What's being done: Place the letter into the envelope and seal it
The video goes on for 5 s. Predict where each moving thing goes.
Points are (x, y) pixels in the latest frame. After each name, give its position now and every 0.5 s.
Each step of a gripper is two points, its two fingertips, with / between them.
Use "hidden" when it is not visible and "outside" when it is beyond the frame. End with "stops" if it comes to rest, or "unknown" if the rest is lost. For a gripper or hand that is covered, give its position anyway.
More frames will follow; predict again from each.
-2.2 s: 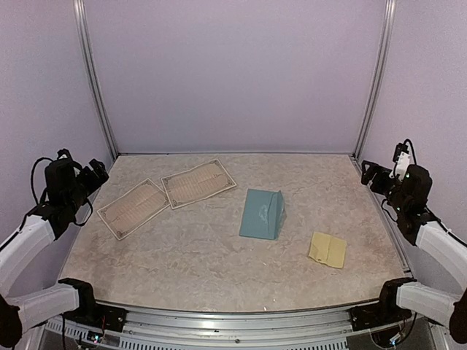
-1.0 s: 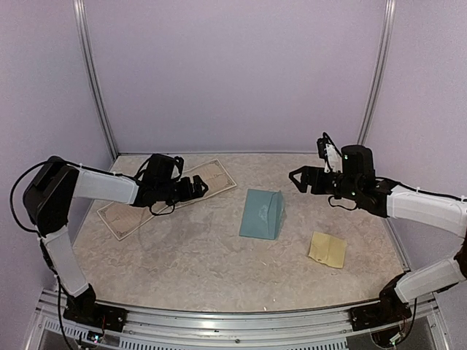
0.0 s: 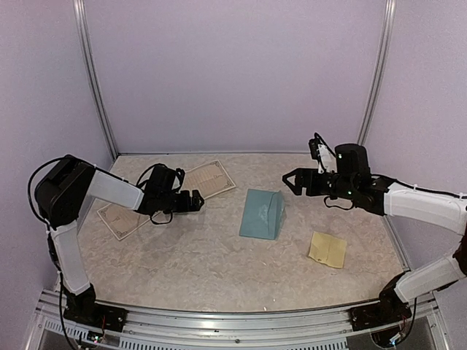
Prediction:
beige decorated letter sheet: (198, 185) (199, 214) (198, 233) (199, 232) (199, 232) (200, 232) (201, 232) (209, 227) (219, 206) (229, 185) (228, 185)
robot's left gripper: (180, 206)/(203, 203) (190, 248)/(213, 246) (179, 234)/(203, 227) (169, 247)/(193, 240) (171, 246)/(194, 239) (172, 247)/(194, 239) (175, 249)/(197, 242) (170, 248)/(194, 241) (157, 186)/(177, 182) (178, 181)/(191, 191) (200, 187)/(202, 193)
robot's right gripper: (283, 178)/(303, 178) (267, 191)/(287, 190) (241, 207)/(257, 208) (233, 214)/(247, 216) (229, 216)/(241, 219) (227, 214)/(233, 216) (226, 211)/(229, 212) (232, 206)/(232, 206) (240, 169)/(240, 169) (266, 155)/(266, 155) (271, 159)/(271, 159)

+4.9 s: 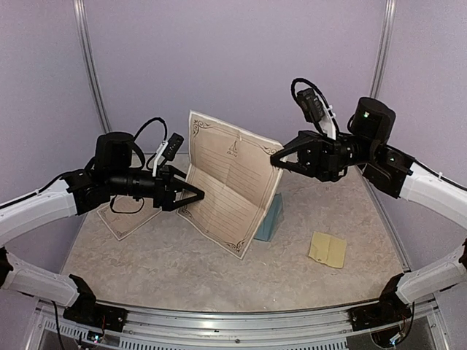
beige decorated letter sheet: (229, 184) (220, 191) (202, 199) (214, 234) (214, 239) (228, 239) (253, 236) (248, 236) (240, 236) (232, 222) (230, 206)
robot's left gripper: (198, 184)/(203, 195) (198, 188)/(198, 188) (197, 189)/(197, 189) (213, 224)/(213, 225) (211, 226)/(211, 226) (208, 216)/(208, 217) (166, 159)/(179, 171) (221, 218)/(232, 236) (231, 236)/(234, 240) (224, 221)/(224, 221) (223, 206)/(224, 206)
robot's right gripper: (272, 158)/(272, 158) (274, 166)/(267, 160) (271, 186)/(265, 173) (239, 210)/(238, 191) (237, 235)/(234, 224) (241, 239)/(241, 238) (252, 226)/(252, 226) (244, 227)/(244, 227) (238, 231)/(238, 230) (248, 221)/(260, 203) (234, 223)/(236, 217)

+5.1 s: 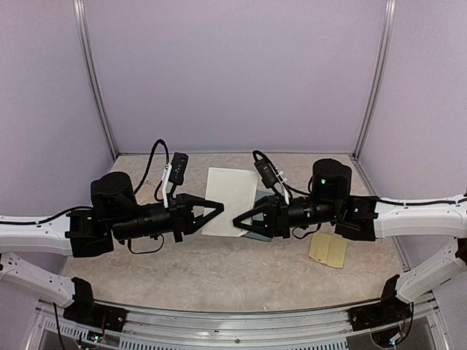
beige decorated letter sheet: (229, 202) (226, 199) (224, 197) (223, 198) (228, 202) (251, 198) (288, 195) (298, 197) (297, 200) (291, 213) (281, 233)
teal envelope: (258, 215) (258, 215) (258, 215) (258, 215) (258, 215) (258, 215) (258, 215) (257, 216) (254, 232) (251, 251) (251, 257)
robot's left gripper: (222, 206)/(223, 207) (219, 203)/(219, 204) (217, 201)/(218, 201) (215, 203)/(215, 203) (220, 209)/(220, 209) (227, 210)/(236, 215) (248, 216)/(258, 217) (247, 228)/(256, 229) (237, 246)/(247, 248) (239, 277)/(250, 279) (225, 247)/(239, 246)
robot's right gripper: (234, 223)/(235, 219) (235, 232)/(235, 231) (238, 233)/(238, 233) (243, 233)/(241, 219) (234, 204)/(233, 199) (255, 184)/(255, 184) (296, 191)/(297, 191) (301, 192)/(302, 192) (300, 194)/(300, 194) (294, 206)/(294, 206) (282, 229)/(282, 229)

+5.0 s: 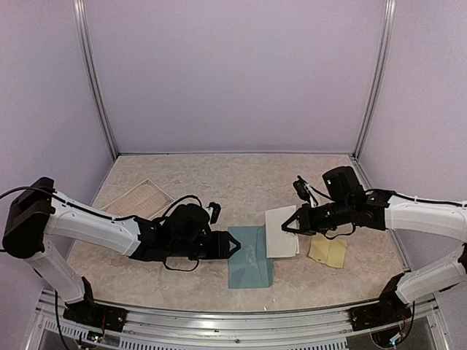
beige decorated letter sheet: (282, 232) (279, 246) (280, 253) (276, 253) (272, 252) (268, 251) (268, 251) (267, 251) (266, 251) (262, 253) (261, 253)
robot's left gripper: (225, 248)/(240, 247) (220, 254)/(233, 253) (223, 258)/(233, 257) (227, 257)/(236, 256) (231, 256)/(239, 255) (233, 255)/(241, 254) (229, 255)/(238, 254) (227, 254)/(236, 253) (232, 251)/(240, 250) stops
robot's right gripper: (283, 228)/(283, 228) (278, 242)/(278, 242) (283, 251)/(284, 251) (280, 251)/(280, 251) (274, 249)/(274, 249) (267, 247)/(267, 247) (266, 239)/(277, 240) (272, 240)/(279, 240) (276, 247)/(281, 246) (269, 247)/(272, 247) (264, 248)/(268, 248)

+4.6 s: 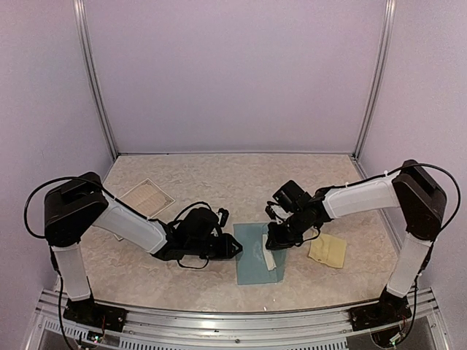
beige decorated letter sheet: (136, 208) (136, 208) (136, 208) (136, 208) (141, 209) (177, 228) (193, 250) (193, 254) stops
robot's left gripper: (235, 249)/(241, 249) (235, 249)/(242, 248) (201, 219)/(223, 218) (150, 201)/(172, 193) (154, 212)/(176, 207) (195, 237)/(218, 239) (213, 249)/(239, 254) (175, 245)/(199, 242) (173, 254)/(196, 250) stops
robot's right gripper: (266, 247)/(270, 247) (264, 248)/(268, 248) (264, 221)/(276, 220) (261, 223)/(273, 223) (260, 219)/(272, 217) (260, 219)/(272, 218) (259, 224)/(271, 223) (237, 225)/(246, 224) (220, 228)/(228, 227) (214, 225)/(223, 225) (214, 228)/(218, 228)

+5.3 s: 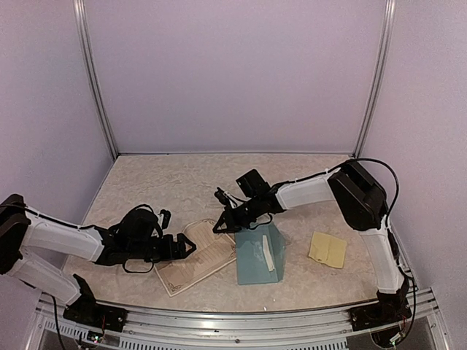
beige decorated letter sheet: (196, 255) (198, 225) (207, 208) (213, 203) (217, 201) (226, 205) (224, 206) (219, 204) stops
robot's left gripper: (173, 251)/(195, 247) (168, 239)/(190, 233) (143, 217)/(162, 204) (159, 217)/(175, 209) (192, 212)/(202, 215) (209, 203)/(215, 209) (209, 209)/(210, 209) (206, 206)/(206, 206) stops
robot's right gripper: (214, 231)/(214, 232) (218, 201)/(218, 201) (233, 183)/(233, 183) (245, 177)/(245, 177) (240, 177)/(241, 177) (237, 186)/(237, 186) (241, 184)/(241, 183) (246, 204)/(244, 199) (249, 201)/(242, 192) (243, 200)/(240, 196) (244, 191)/(244, 191)

